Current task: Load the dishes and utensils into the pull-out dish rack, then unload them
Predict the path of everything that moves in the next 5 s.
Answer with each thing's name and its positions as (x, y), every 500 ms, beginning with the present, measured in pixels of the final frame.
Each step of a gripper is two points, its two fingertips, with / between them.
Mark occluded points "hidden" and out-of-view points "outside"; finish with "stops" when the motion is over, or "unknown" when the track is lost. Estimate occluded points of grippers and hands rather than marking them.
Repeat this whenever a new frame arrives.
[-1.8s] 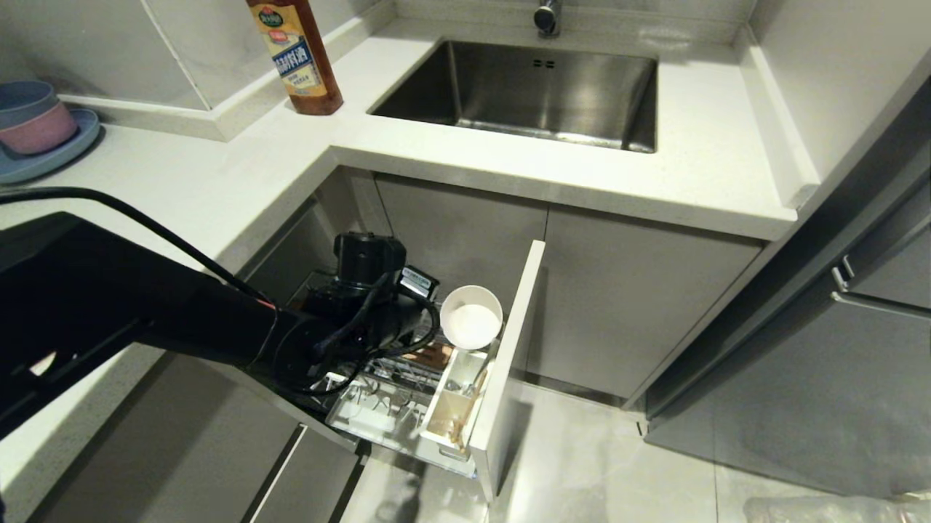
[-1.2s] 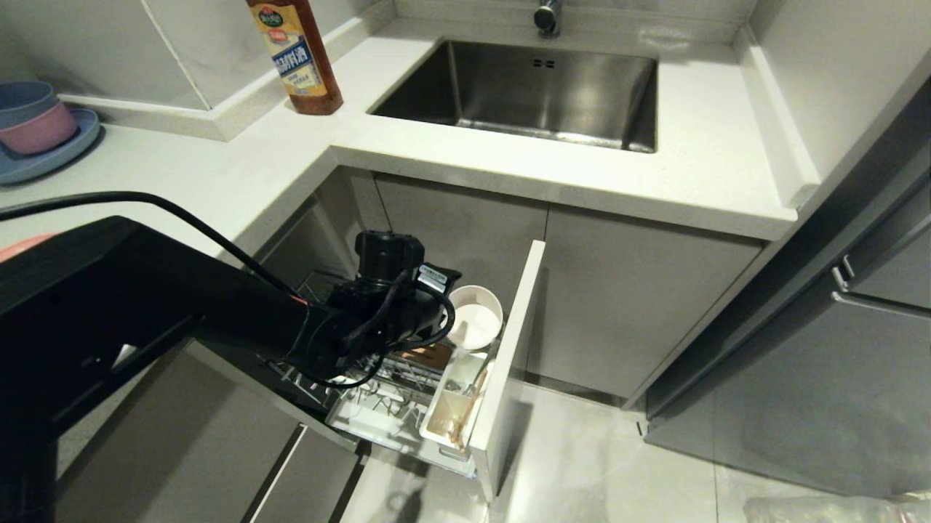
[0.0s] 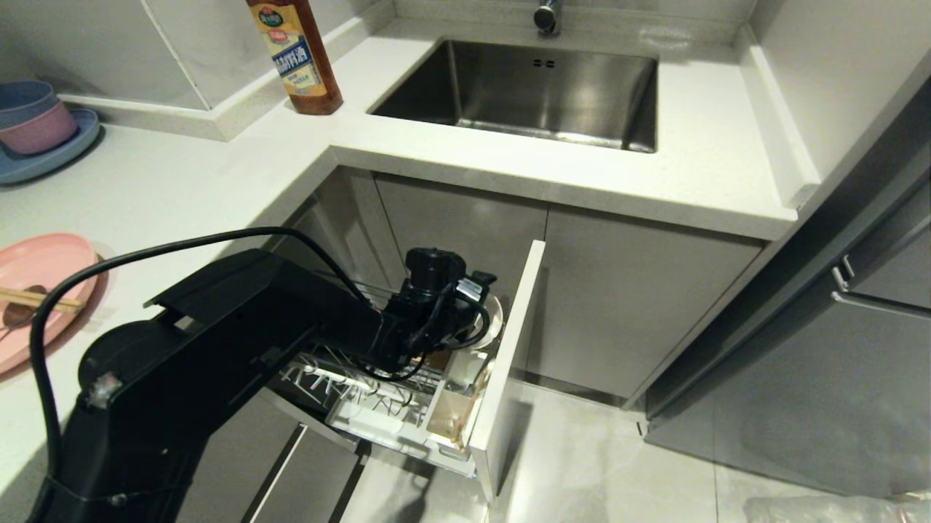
white bowl: (471, 317) (471, 317) (471, 318) (470, 317) (465, 304) (443, 289) (424, 283) (420, 300) stops
robot's left gripper: (471, 321)/(493, 275) (473, 318)/(494, 275) (483, 296)/(485, 294) (482, 294)/(482, 293) (472, 277)/(473, 276) (447, 270)/(447, 269) (419, 254)/(419, 254) (412, 274)/(412, 273) stops

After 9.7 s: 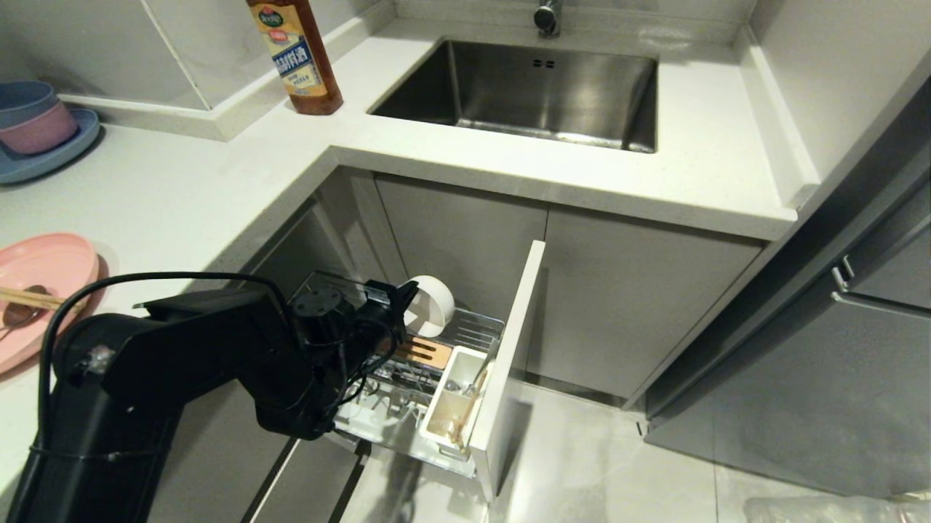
robot's left gripper: (412, 282)/(412, 281) (412, 282)/(411, 281) (411, 286)/(410, 280) (412, 298)/(407, 267) (405, 295)/(398, 252) (391, 286)/(386, 251) (369, 242)/(369, 241) (332, 237)/(332, 236) (194, 191)/(195, 190) outside outside

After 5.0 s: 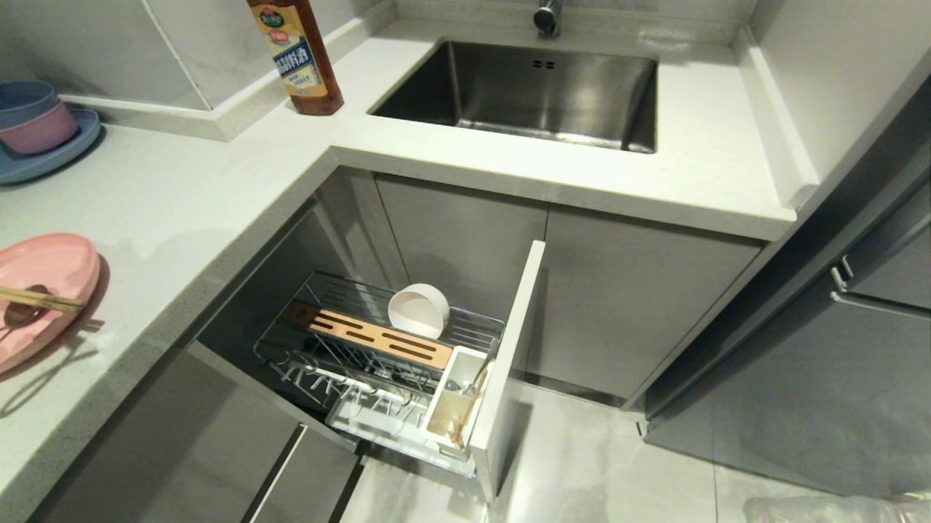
robot's left gripper: outside outside outside/(14, 256) outside/(43, 262) outside/(52, 271) outside/(55, 276) outside/(64, 280) outside/(54, 293) (20, 323)/(29, 315) outside outside

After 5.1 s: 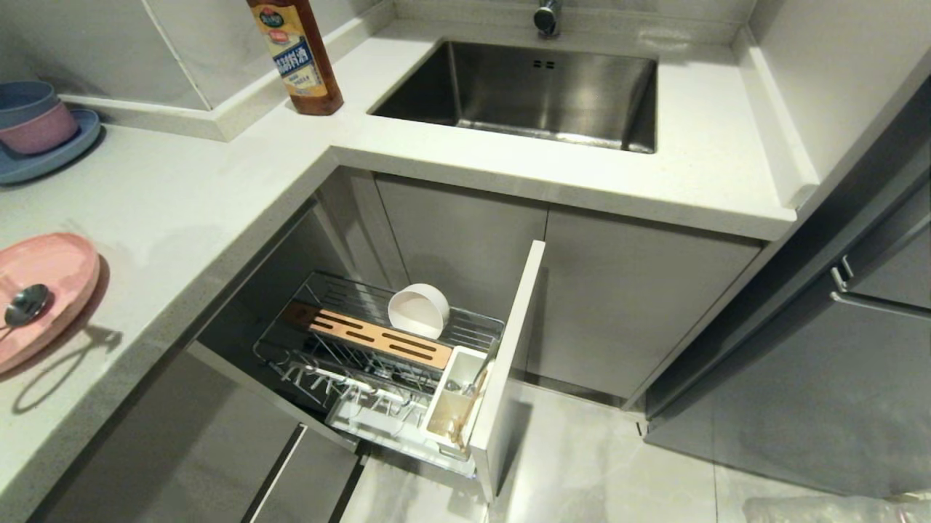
wooden chopsticks: hidden (54, 178) (182, 402) (279, 471) (350, 513) (379, 511) (400, 493) (418, 476) (429, 463) (436, 456) (441, 448)
robot's left gripper: outside (80, 199)/(88, 189) (166, 481)/(172, 478) outside outside outside (405, 505)/(415, 499) (427, 485)/(435, 479) (434, 474)/(441, 468) (442, 466)/(449, 460) (446, 461)/(453, 455)

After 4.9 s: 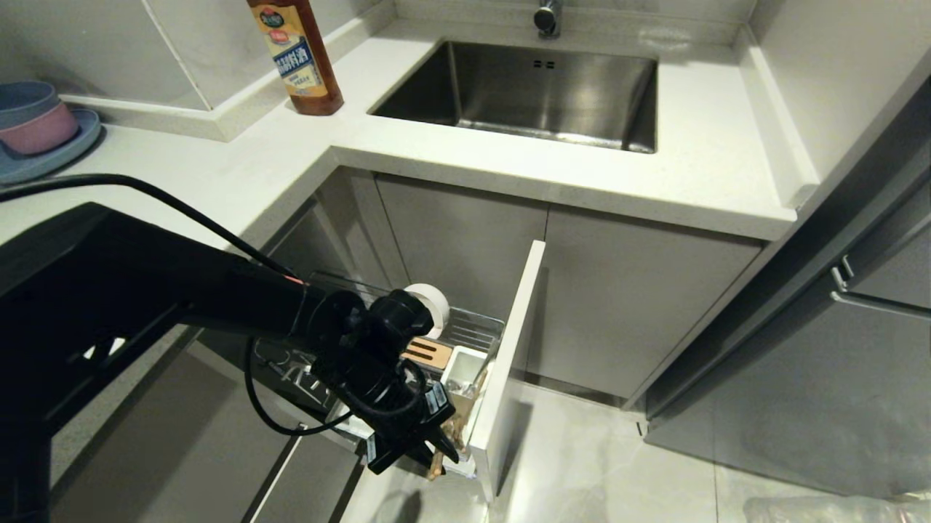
wooden chopsticks: (441, 449) (445, 446) (447, 443) (444, 430) stops
robot's left gripper: (446, 461)/(452, 456) (448, 459)/(455, 454) (445, 461)/(459, 450) (429, 469)/(472, 432) (394, 434)/(443, 395) (370, 395)/(371, 394) (212, 326)/(213, 325) outside outside outside outside

